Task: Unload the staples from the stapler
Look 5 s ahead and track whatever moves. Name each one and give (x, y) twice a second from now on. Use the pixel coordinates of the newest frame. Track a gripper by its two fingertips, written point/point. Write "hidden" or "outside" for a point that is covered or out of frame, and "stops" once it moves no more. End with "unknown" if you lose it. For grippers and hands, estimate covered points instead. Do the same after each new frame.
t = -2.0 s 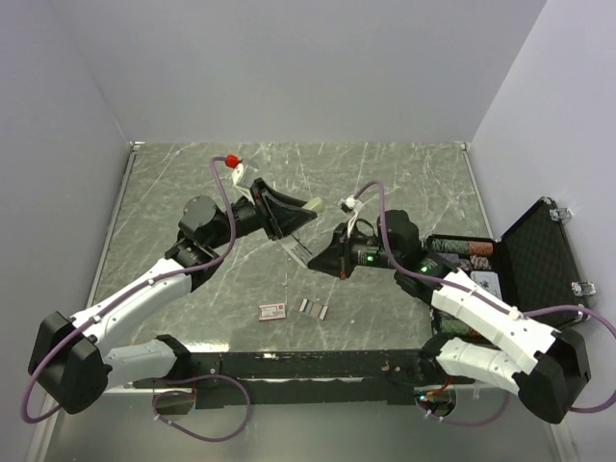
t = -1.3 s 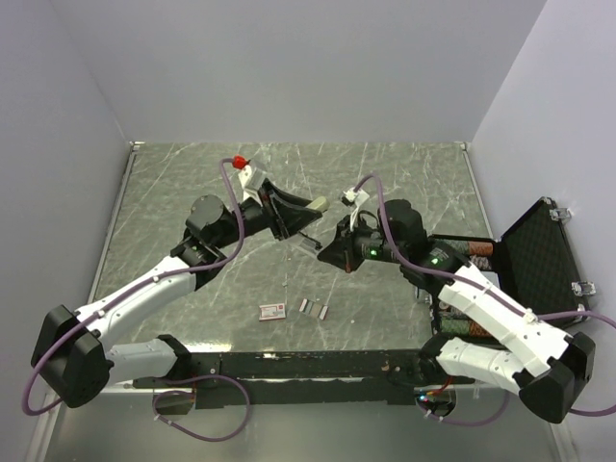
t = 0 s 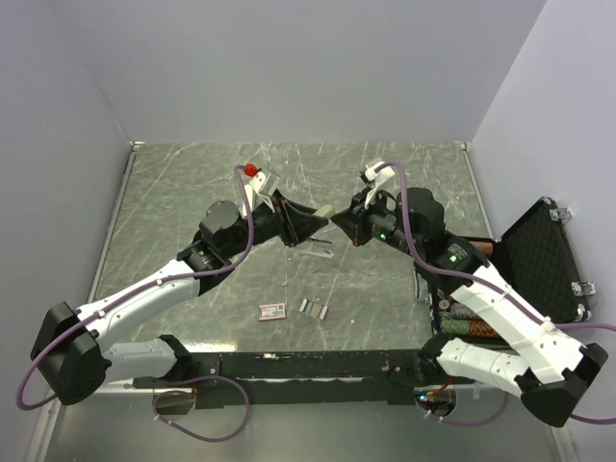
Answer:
pale green stapler: (310, 230) (304, 219) (303, 215) (304, 221) (301, 228) (296, 232) (296, 232) (294, 223) (294, 215) (297, 207) (293, 211)
robot's left gripper: (322, 214)/(327, 219) (310, 202)/(317, 205) (309, 198)/(316, 201) (310, 198)/(318, 199) (309, 204)/(318, 205) (304, 210)/(313, 211) (304, 210)/(312, 211) (299, 197)/(308, 198) (296, 189)/(305, 190) (297, 190)/(306, 192) (292, 203)/(300, 205)
robot's right gripper: (332, 217)/(332, 217) (321, 219)/(321, 219) (313, 217)/(313, 217) (305, 223)/(305, 223) (302, 232)/(302, 232) (294, 243)/(294, 243) (295, 244)/(295, 244) (314, 232)/(314, 232) (295, 264)/(295, 264) (287, 250)/(287, 250) (301, 232)/(301, 232)

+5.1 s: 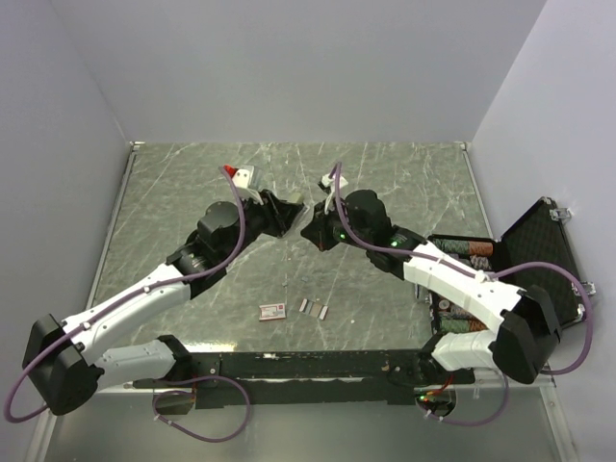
pale green stapler: (293, 212) (294, 214) (296, 208) (282, 204) (275, 196) (272, 196) stops
robot's left gripper: (291, 203)/(300, 205) (295, 206)/(303, 208) (298, 200)/(306, 201) (285, 197)/(294, 196) (271, 186)/(280, 185) (266, 189)/(274, 188) (265, 192)/(274, 190) (263, 192)/(276, 190) (271, 188)/(286, 186) (262, 201)/(280, 203) (248, 213)/(275, 225)
robot's right gripper: (302, 231)/(302, 231) (306, 221)/(306, 221) (314, 212)/(314, 212) (323, 234)/(323, 234) (320, 238)/(320, 238) (320, 241)/(320, 241) (319, 241)/(321, 241) (316, 243)/(324, 241) (313, 253)/(325, 247) (302, 273)/(314, 263) (297, 283)/(309, 271)

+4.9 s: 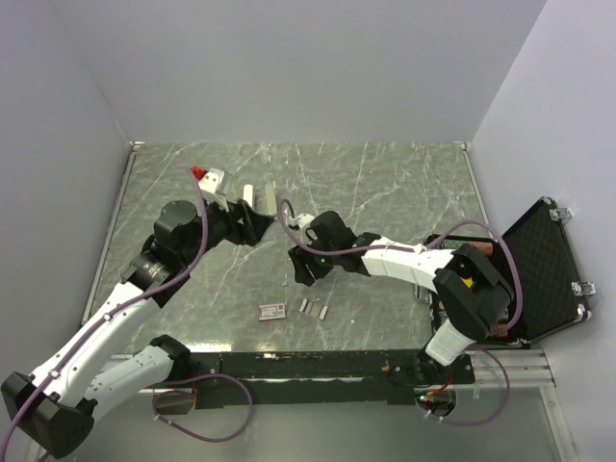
robot's left gripper: (250, 208)/(273, 217) (247, 215)/(275, 228) (246, 215)/(274, 227) (234, 210)/(264, 218) (233, 210)/(263, 217) (226, 208)/(258, 214) stops
robot's right gripper: (296, 280)/(308, 269) (294, 285)/(307, 274) (297, 284)/(306, 275) (299, 282)/(304, 277) (303, 278)/(304, 277) (310, 276)/(312, 275) (313, 303)/(315, 302) (312, 310)/(313, 309) (314, 311)/(315, 310) (313, 311)/(316, 309) (311, 310)/(318, 306)

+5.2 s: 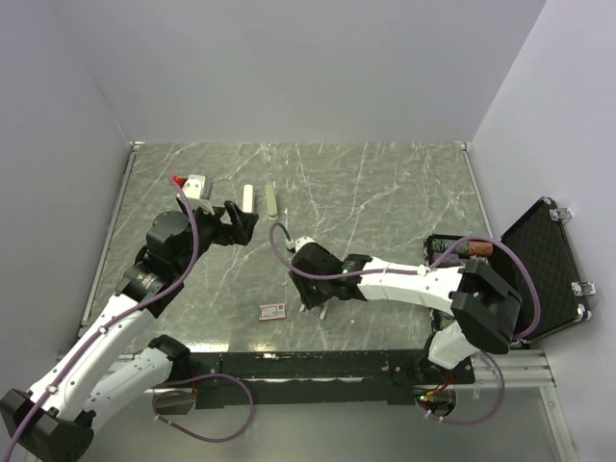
robot's left gripper: (224, 209)/(256, 214) (212, 206)/(245, 209) (199, 204)/(233, 203) stops
robot's right gripper: (303, 301)/(312, 296) (284, 293)/(296, 285) (281, 292)/(294, 284) (279, 287)/(290, 281) (284, 283)/(288, 281) (290, 283)/(293, 281) (318, 296)/(320, 295) (318, 302)/(320, 301) (316, 309)/(319, 308) (315, 310)/(317, 308) (311, 309)/(317, 305)

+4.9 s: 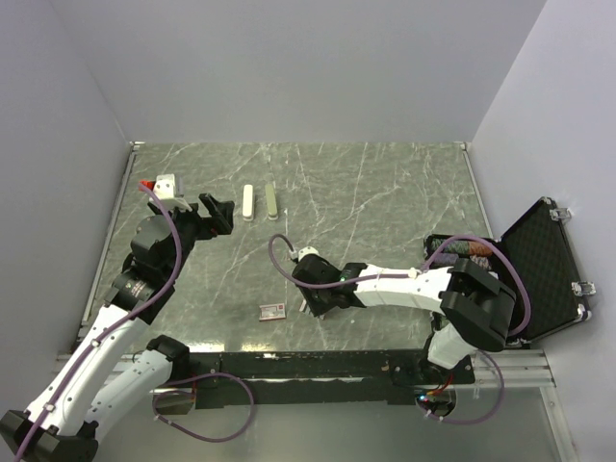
robot's left gripper: (197, 204)/(231, 202) (200, 205)/(234, 203) (225, 222)/(253, 219) (247, 267)/(247, 267) (254, 290)/(255, 290) (254, 304)/(254, 304) (254, 309)/(254, 309) (255, 315)/(255, 315) (259, 313)/(259, 313) (263, 311)/(263, 311) (269, 309)/(269, 309)
robot's right gripper: (311, 309)/(317, 305) (313, 304)/(320, 300) (327, 309)/(337, 304) (330, 318)/(342, 312) (327, 309)/(339, 305) (321, 312)/(332, 308) (322, 314)/(332, 311) (323, 315)/(333, 312) (325, 310)/(332, 309) (328, 306)/(328, 306) (330, 296)/(330, 296)

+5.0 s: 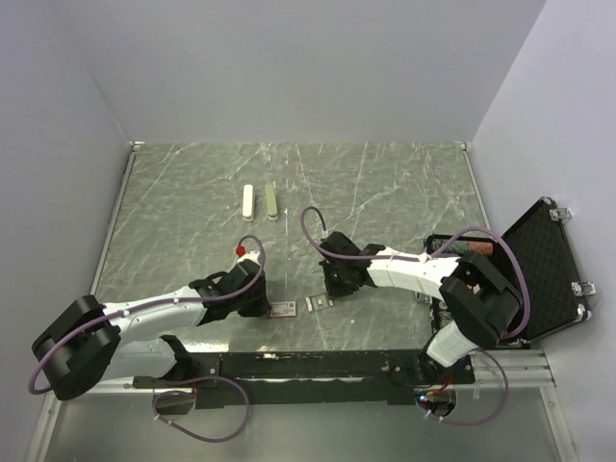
red and white staple box sleeve: (283, 309) (286, 308) (289, 308) (289, 308) (289, 308) (290, 307) (291, 306) stops
staple box tray with staples: (320, 302) (318, 302) (318, 303) (319, 305) (319, 306) (316, 304) (312, 301) (306, 300) (299, 302) stops
robot's right gripper: (330, 297)/(330, 297) (329, 296)/(329, 296) (328, 297)/(328, 297) (331, 301)/(331, 301) (329, 302)/(329, 302) (326, 299)/(326, 299) (323, 297)/(323, 297) (319, 294)/(319, 294) (311, 295)/(311, 295) (305, 297)/(305, 297) (308, 295)/(310, 294)

